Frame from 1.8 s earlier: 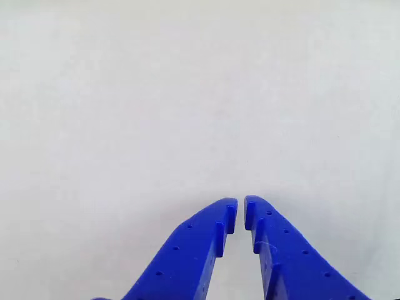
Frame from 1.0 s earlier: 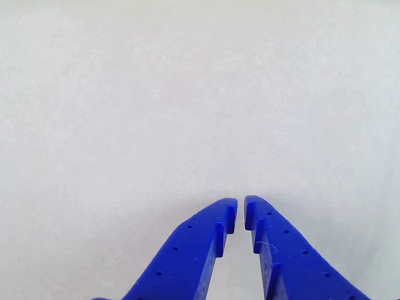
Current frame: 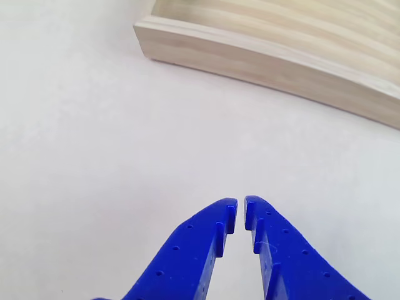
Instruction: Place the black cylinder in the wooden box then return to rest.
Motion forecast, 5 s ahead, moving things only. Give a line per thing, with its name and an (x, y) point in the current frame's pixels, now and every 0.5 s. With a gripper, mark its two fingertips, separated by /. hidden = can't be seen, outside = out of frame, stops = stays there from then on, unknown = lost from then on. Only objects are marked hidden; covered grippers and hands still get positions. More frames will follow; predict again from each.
black cylinder: hidden (148, 6) (146, 60) (156, 101) (152, 132) (154, 153) (164, 163) (174, 173) (175, 197) (189, 204) (193, 216)
blue gripper: (234, 200)/(248, 197) (234, 200)/(248, 197) (152, 193)/(248, 197) (134, 193)/(248, 197) (118, 194)/(248, 197) (110, 194)/(248, 197) (109, 194)/(248, 197) (109, 194)/(248, 197) (109, 194)/(248, 197) (117, 194)/(248, 197) (119, 194)/(248, 197)

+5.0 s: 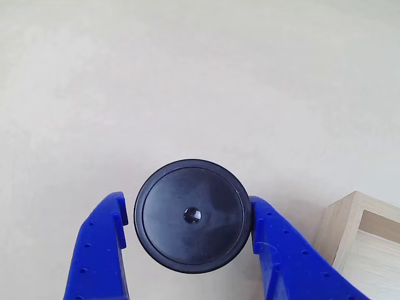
black cylinder: (193, 216) (193, 204) stops
blue gripper: (119, 194)/(248, 197) (132, 194)/(248, 197) stops

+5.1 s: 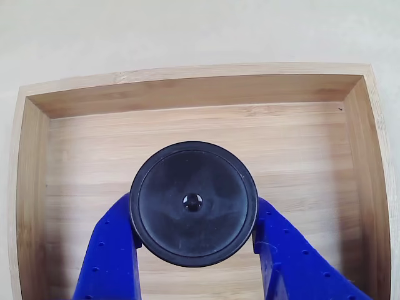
black cylinder: (194, 204) (194, 204) (191, 219) (189, 220) (187, 237) (202, 225) (223, 169) (223, 76) hidden hidden hidden
blue gripper: (133, 194)/(248, 197) (133, 194)/(248, 197) (130, 193)/(248, 197) (108, 194)/(248, 197) (103, 194)/(248, 197) (120, 193)/(248, 197) (184, 195)/(248, 197) (227, 199)/(248, 197) (234, 200)/(248, 197) stops

